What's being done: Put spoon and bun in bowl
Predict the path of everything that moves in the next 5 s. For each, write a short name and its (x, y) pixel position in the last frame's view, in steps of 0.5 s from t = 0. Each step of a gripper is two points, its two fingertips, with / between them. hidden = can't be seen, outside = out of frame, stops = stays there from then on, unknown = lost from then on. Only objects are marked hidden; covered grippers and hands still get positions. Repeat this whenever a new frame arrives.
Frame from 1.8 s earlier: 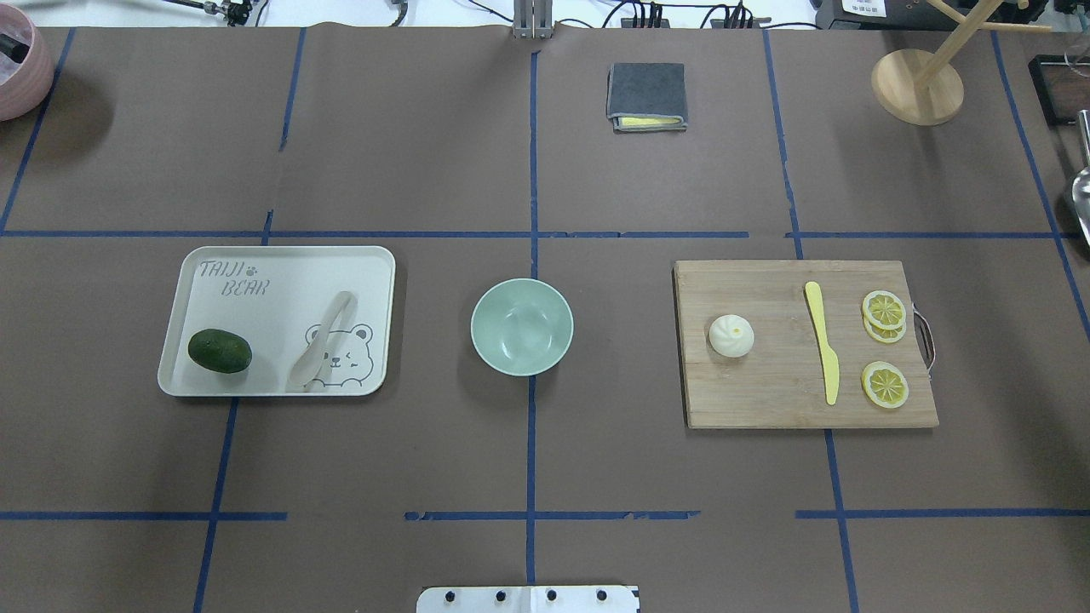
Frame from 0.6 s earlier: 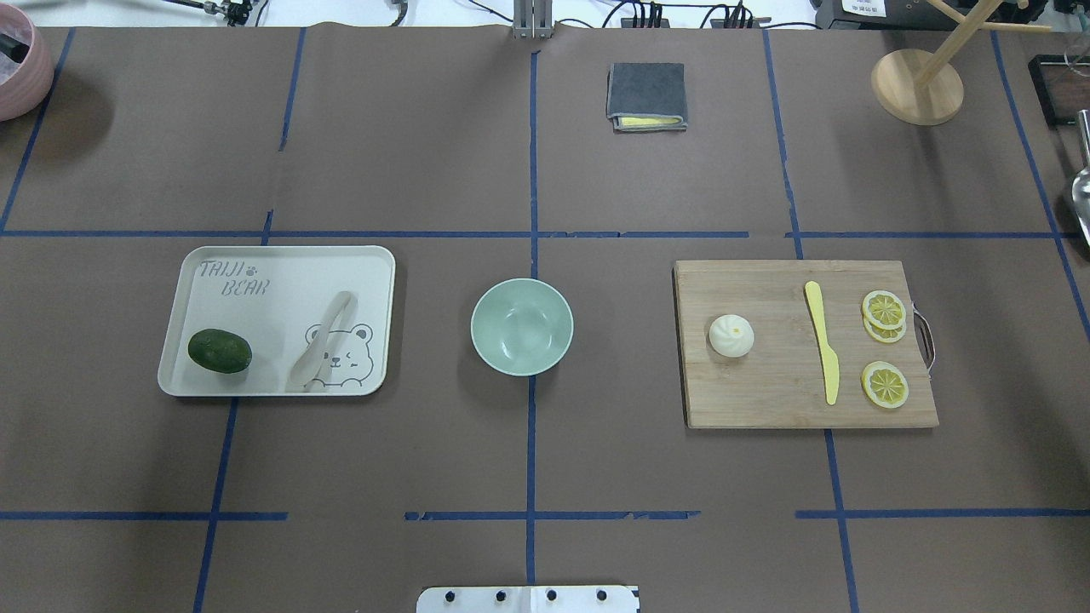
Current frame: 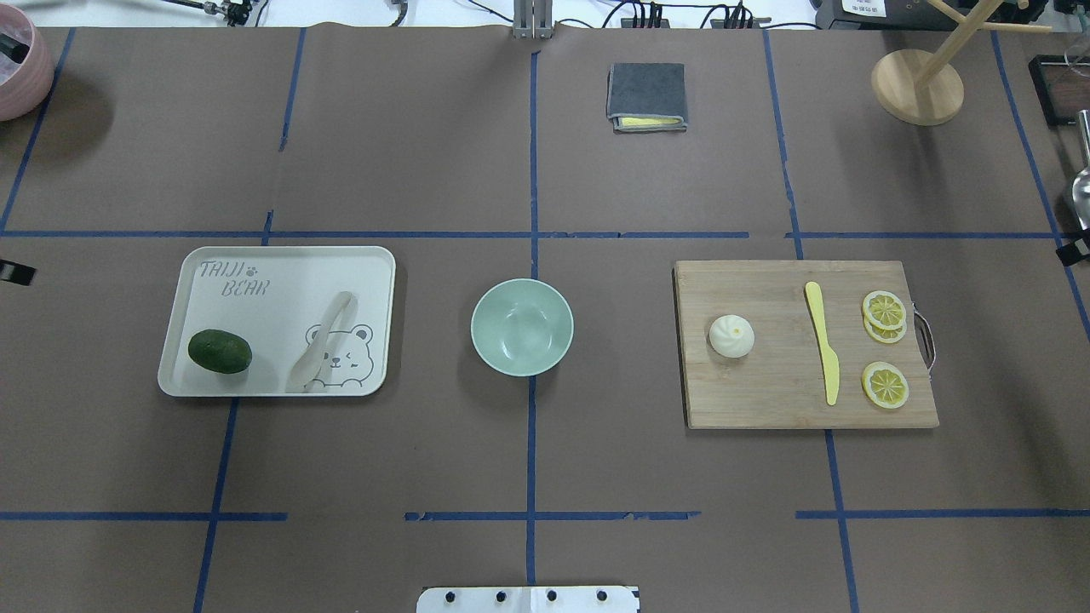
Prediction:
white soup spoon: (318, 344) (318, 344) (318, 344) (318, 344) (318, 344) (320, 342) (333, 333) (421, 298) (473, 295) (523, 294) (524, 311)
robot's left gripper: outside/(32, 278) (201, 275)/(247, 293) (277, 287)/(327, 305) (302, 311)/(347, 330) (307, 317)/(344, 332) (314, 321)/(341, 332) (345, 315)/(354, 319) (429, 279)/(438, 282) (510, 267)/(520, 270) (527, 277)/(537, 279) (528, 295)/(537, 298)
robot's right gripper: (1063, 257)/outside (1017, 246)/(1069, 238) (1012, 243)/(1064, 236) (1012, 244)/(1064, 236) (1010, 245)/(1062, 237) (1010, 246)/(1062, 238) (1010, 246)/(1062, 238) (1008, 244)/(1060, 237) (995, 246)/(1046, 237) (916, 251)/(968, 247) (801, 289)/(855, 288)

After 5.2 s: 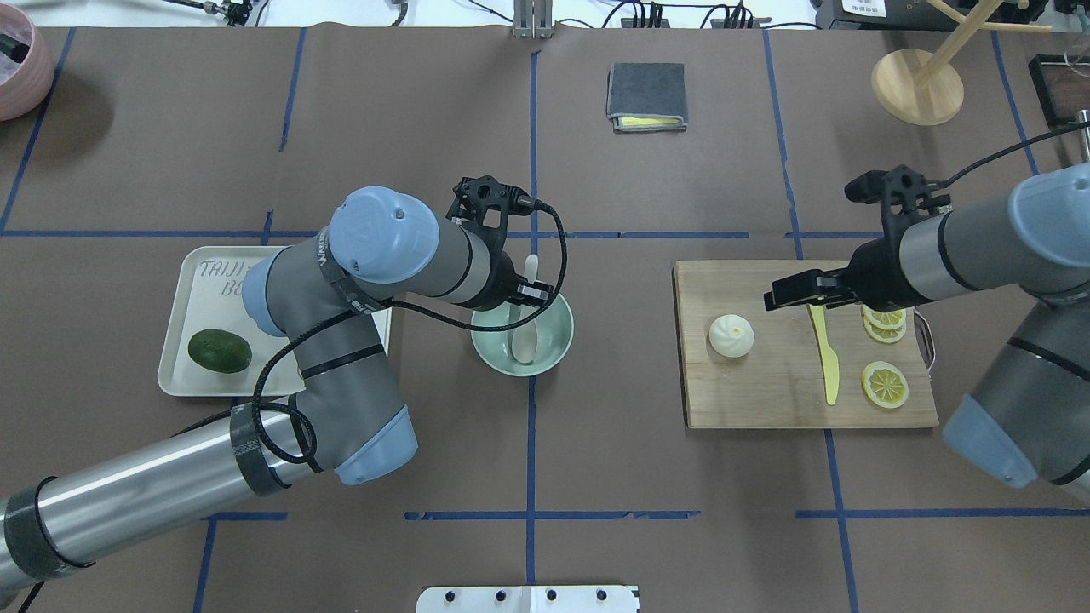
white steamed bun: (731, 335) (731, 335) (731, 335) (731, 335) (728, 328) (726, 320) (675, 303) (576, 305) (538, 329) (534, 339) (535, 341)
robot's left gripper: (525, 295)/(538, 298) (498, 260)/(539, 271) (460, 234)/(521, 248) (456, 234)/(517, 247) (451, 237)/(511, 250) (451, 237)/(511, 250) (417, 211)/(478, 224) (320, 180)/(379, 202) (293, 182)/(350, 207) (295, 180)/(353, 205) (256, 189)/(313, 217)
robot's right gripper: (771, 301)/(826, 299) (729, 325)/(786, 323) (703, 344)/(761, 339) (712, 354)/(766, 349) (719, 348)/(757, 344) (729, 336)/(735, 336) (677, 317)/(682, 316) (581, 321)/(586, 321) (542, 344)/(547, 344) (511, 340)/(541, 341) (550, 303)/(619, 311)

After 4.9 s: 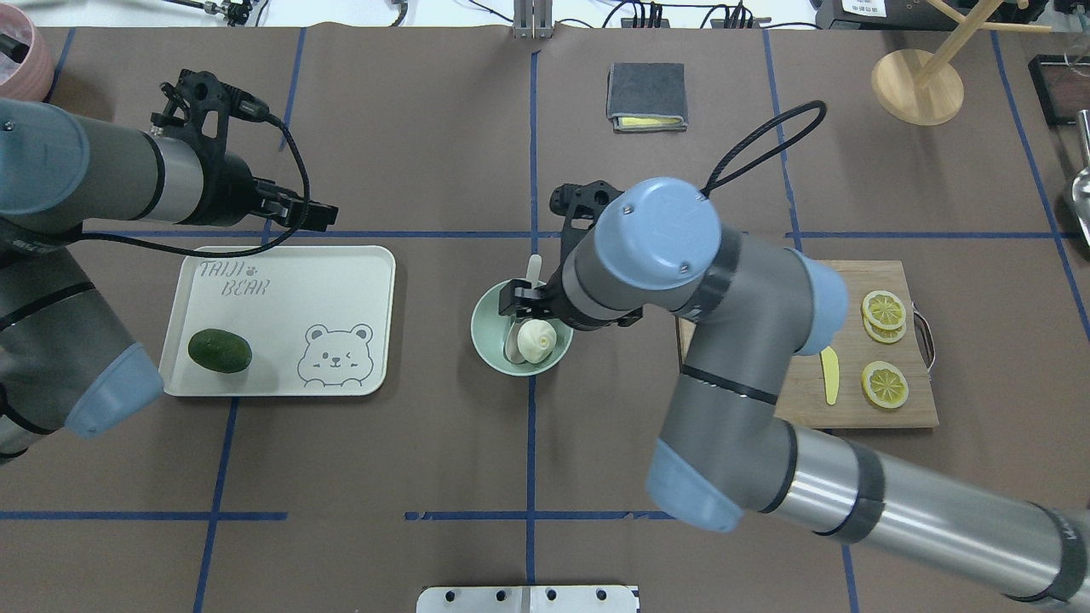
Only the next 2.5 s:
robot's left gripper: (273, 188)/(331, 214) (147, 162)/(203, 200) outside/(29, 165) outside outside outside
robot's right gripper: (525, 314)/(590, 320) (694, 260)/(761, 262) (892, 217)/(957, 209) (1048, 227)/outside outside outside

